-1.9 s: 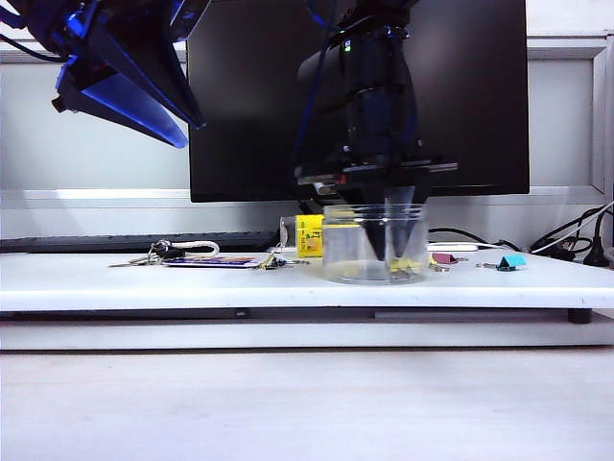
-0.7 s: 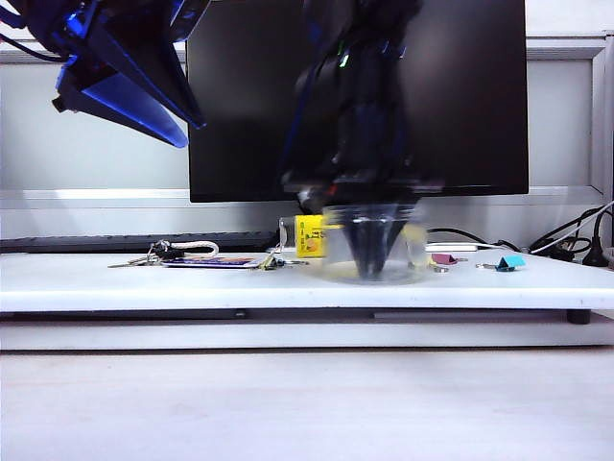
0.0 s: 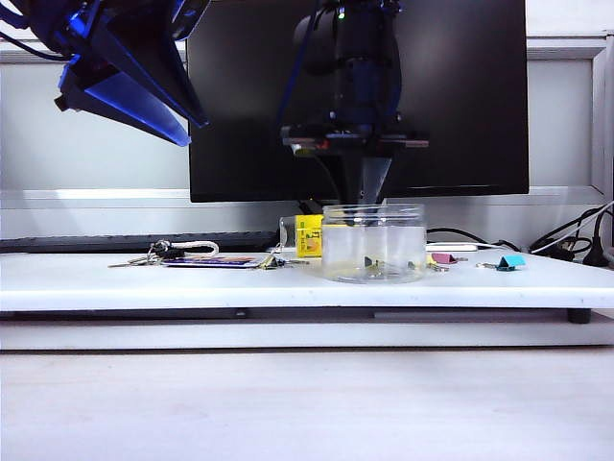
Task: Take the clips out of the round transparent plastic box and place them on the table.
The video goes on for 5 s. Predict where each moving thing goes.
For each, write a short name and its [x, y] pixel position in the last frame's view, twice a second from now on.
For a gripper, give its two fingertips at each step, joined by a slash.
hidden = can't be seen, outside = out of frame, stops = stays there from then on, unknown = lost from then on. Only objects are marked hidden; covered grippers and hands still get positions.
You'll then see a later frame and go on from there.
round transparent plastic box: [373, 244] [380, 243] [380, 243] [377, 242] [363, 243] [346, 243] [338, 243] [338, 243] [329, 243] [314, 244] [295, 243]
yellow binder clip: [376, 266] [381, 266] [383, 267] [382, 268] [368, 268] [347, 267] [337, 267] [337, 265] [324, 264] [295, 263] [271, 258]
robot's right gripper: [352, 224]/[368, 223] [382, 257]/[403, 251] [382, 271]/[397, 266] [391, 270]/[397, 267] [367, 270]/[379, 264] [338, 259]/[349, 254] [329, 253]/[340, 249] [320, 265]/[337, 259] [309, 265]/[327, 261] [280, 259]/[306, 257] [253, 246]/[283, 247]

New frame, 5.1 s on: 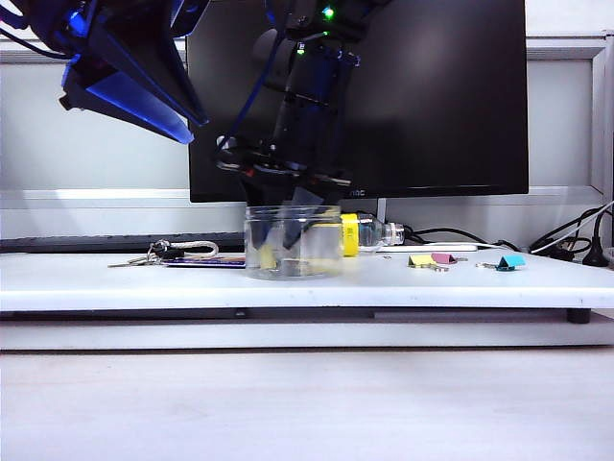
round transparent plastic box: [293, 243] [288, 242] [290, 239] [295, 241] [295, 241] [291, 241] [293, 241] [298, 240] [306, 240] stops
yellow binder clip: [270, 257] [269, 257] [274, 254] [279, 254] [279, 254] [275, 254] [276, 255] [286, 245] [323, 198] [385, 178] [379, 232]
robot's right gripper: [251, 244]/[281, 245] [253, 254]/[273, 254] [275, 255]/[281, 255] [284, 224]/[296, 224] [278, 235]/[292, 234] [252, 239]/[278, 238] [254, 251]/[267, 251] [272, 228]/[285, 227] [306, 193]/[319, 193] [375, 172]/[387, 172] [365, 227]/[377, 226]

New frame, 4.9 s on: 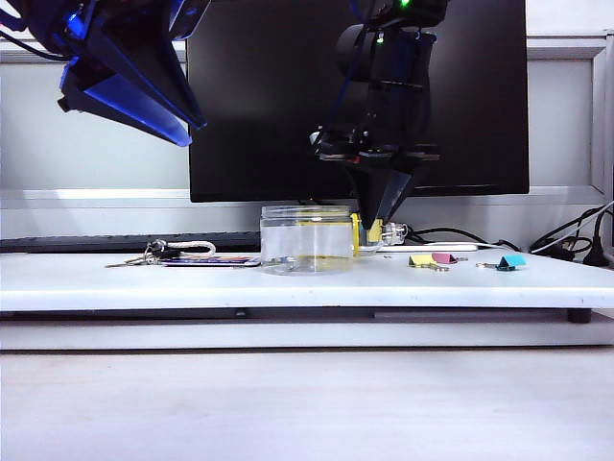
yellow binder clip: [379, 231] [378, 234] [379, 253] [380, 258] stops
robot's left gripper: [187, 143]/[200, 125] [185, 145]/[198, 127] [183, 146]/[197, 128] outside outside outside outside outside outside outside outside
robot's right gripper: [365, 227]/[378, 226] [368, 230]/[381, 229] [358, 233]/[379, 232] [359, 115]/[380, 117] outside outside outside outside [580, 136]/[586, 137] [589, 239]/[594, 238] [612, 279]/outside

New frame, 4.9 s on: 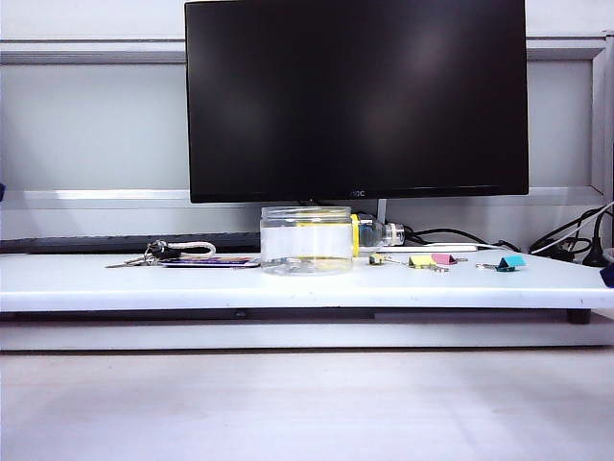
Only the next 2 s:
robot's right gripper: [612, 279]/outside [612, 279]/outside outside outside outside

